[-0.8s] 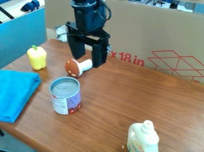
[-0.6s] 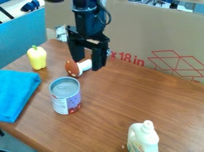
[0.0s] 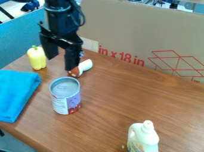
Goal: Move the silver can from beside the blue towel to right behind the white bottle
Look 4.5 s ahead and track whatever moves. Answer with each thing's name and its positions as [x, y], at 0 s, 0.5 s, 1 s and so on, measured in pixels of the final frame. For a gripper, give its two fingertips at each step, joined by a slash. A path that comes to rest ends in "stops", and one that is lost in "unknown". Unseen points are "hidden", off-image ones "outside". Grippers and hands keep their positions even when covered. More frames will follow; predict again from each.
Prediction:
silver can with purple label: [65, 96] [66, 96] [67, 96] [68, 96] [98, 105] [128, 110] [143, 111] stops
black robot gripper: [52, 58]/[69, 69] [45, 61]/[62, 70] [49, 72]/[67, 80] [53, 82]/[73, 89] [84, 93]/[104, 101] [113, 99]/[134, 106] [130, 97]/[151, 104] [123, 83]/[143, 91] [110, 66]/[128, 76] [99, 52]/[115, 63]

